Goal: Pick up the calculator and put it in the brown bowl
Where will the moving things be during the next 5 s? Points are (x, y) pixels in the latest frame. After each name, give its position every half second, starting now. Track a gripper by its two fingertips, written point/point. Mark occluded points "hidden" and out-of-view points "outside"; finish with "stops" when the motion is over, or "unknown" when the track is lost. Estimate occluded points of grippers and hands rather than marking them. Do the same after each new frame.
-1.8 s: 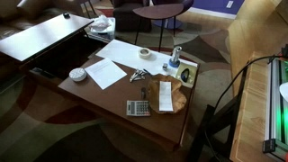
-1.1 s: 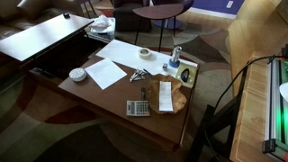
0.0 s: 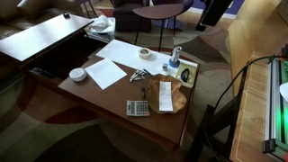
gripper: (203, 2)/(199, 28) (208, 44)/(207, 73) (193, 76)/(193, 101) (191, 82)/(190, 107) (177, 96)/(167, 114) (174, 100)/(162, 115) (157, 110)/(141, 120) (146, 105)/(133, 114) (146, 108)/(134, 119) (142, 107)/(133, 121) (142, 110)/(133, 123)

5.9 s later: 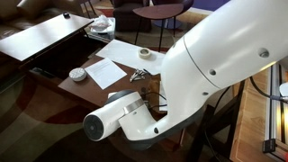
gripper: (136, 101)/(126, 113) (141, 104)/(135, 118) (141, 106)/(134, 120) (131, 103)/(123, 117) (134, 101)/(127, 114) (133, 105)/(126, 119) (135, 105)/(127, 119) (138, 102)/(131, 115) (145, 102)/(138, 114) (148, 105)/(141, 117) (144, 108)/(136, 120)

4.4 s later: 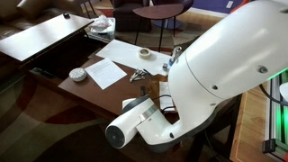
grey calculator: hidden hidden hidden hidden hidden hidden hidden (144, 102) (144, 100) (144, 96) (144, 95)
gripper: (148, 103)/(140, 115) (147, 108)/(139, 121) (141, 104)/(132, 116) (142, 99)/(133, 110) (145, 104)/(136, 115) (145, 101)/(137, 112) (147, 103)/(139, 114) (148, 103)/(140, 114) (144, 98)/(137, 107) (141, 96)/(139, 99) (138, 96)/(137, 97)

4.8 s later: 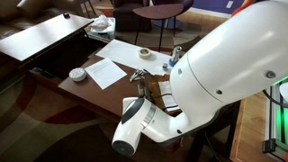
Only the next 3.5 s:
grey calculator: (145, 95) (141, 95) (135, 88) (143, 81) (152, 75) (157, 76) (162, 78) (166, 79)
gripper: (140, 96)/(139, 97) (133, 98)/(132, 99) (126, 93)/(125, 94) (124, 84)/(124, 85) (141, 80)/(140, 81) (147, 82)/(147, 83) (150, 81)/(150, 82) (156, 85)/(156, 86)

